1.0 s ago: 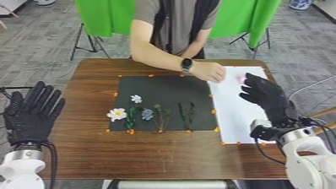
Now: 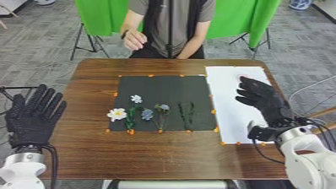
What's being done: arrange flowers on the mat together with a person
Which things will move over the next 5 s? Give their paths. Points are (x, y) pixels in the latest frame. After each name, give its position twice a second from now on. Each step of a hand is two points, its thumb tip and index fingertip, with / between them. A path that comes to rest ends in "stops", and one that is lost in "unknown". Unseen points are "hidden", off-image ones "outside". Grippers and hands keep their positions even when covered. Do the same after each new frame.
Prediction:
pale blue flower: hidden hidden hidden hidden hidden hidden hidden (244, 93) (216, 92) (193, 93) (189, 99)
left black-gloved robot hand: (19, 96)/(43, 85) (22, 97)/(46, 87) (25, 100)/(49, 90) (25, 100)/(49, 91) (29, 99)/(52, 90) (31, 98)/(54, 89) (32, 96)/(55, 87) (31, 96)/(54, 87) (32, 96)/(55, 88) stops
right black-gloved robot hand: (236, 98)/(240, 78) (248, 94)/(250, 80) (250, 87)/(254, 70) (250, 92)/(255, 78) (257, 92)/(257, 83) (262, 95)/(260, 86) (257, 94)/(259, 88) (244, 95)/(245, 89) (218, 95)/(217, 89) (195, 96)/(194, 90) (191, 101)/(190, 96)
human hand with wristwatch on the left: (146, 38)/(145, 43) (134, 60)/(125, 62) stops

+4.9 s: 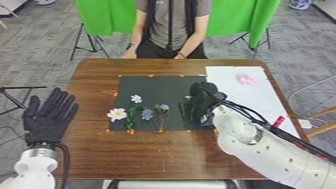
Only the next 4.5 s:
pink flower: (245, 79) (245, 79) (245, 79) (245, 79) hidden hidden hidden hidden (200, 110) (201, 109)
pale blue flower: (190, 98) (187, 104) stops
left black-gloved robot hand: (35, 97)/(57, 88) (35, 98)/(57, 90) (27, 99)/(51, 90) (14, 95)/(38, 85) (9, 92)/(33, 82) (8, 93)/(32, 82) (13, 93)/(36, 82) (21, 94)/(43, 84) (25, 94)/(48, 85) (26, 93)/(49, 83)
right black-gloved robot hand: (192, 100)/(190, 94) (190, 107)/(187, 100) (194, 101)/(190, 88) (204, 87)/(205, 70) (216, 86)/(223, 65) (220, 91)/(229, 69) (216, 89)/(224, 67) (208, 87)/(215, 64) (202, 87)/(208, 64) (201, 86)/(207, 62)
human hand with wristwatch on the left: (135, 60)/(127, 63) (135, 60)/(127, 63) (135, 60)/(127, 63) (136, 60)/(128, 63) (140, 59)/(133, 63) (178, 60)/(175, 65) (229, 68)/(233, 74) (218, 82)/(223, 90) (179, 74)/(180, 85) (140, 35)/(138, 41)

